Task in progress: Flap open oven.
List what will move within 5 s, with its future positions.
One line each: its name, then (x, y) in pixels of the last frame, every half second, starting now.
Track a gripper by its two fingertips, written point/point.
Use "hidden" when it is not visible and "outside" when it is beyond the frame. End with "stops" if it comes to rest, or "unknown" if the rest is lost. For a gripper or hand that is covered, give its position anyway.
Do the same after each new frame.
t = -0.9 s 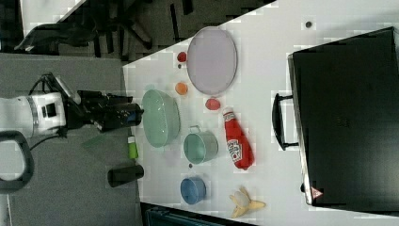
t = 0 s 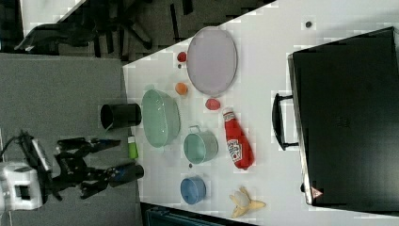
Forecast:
oven door with black handle: (298, 122) (298, 122) (298, 122) (298, 122) (298, 122) (298, 122) (296, 121) (294, 121) (292, 120) (288, 120) (285, 119)
black robot gripper: (120, 142)/(135, 165) (143, 145)/(152, 156) (175, 142)/(180, 147) (220, 132)/(225, 137) (254, 127)/(257, 131) (286, 122)/(287, 125) (285, 120)/(286, 123) (284, 118)/(285, 121) (283, 116)/(284, 119) (277, 121)/(278, 124) (271, 126)/(272, 129)

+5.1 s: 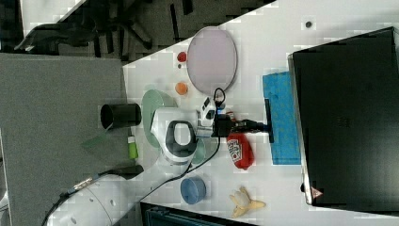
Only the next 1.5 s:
black robot gripper: (270, 127)/(271, 130) (252, 120)/(253, 123) (229, 111)/(231, 115) (213, 106)/(216, 109)

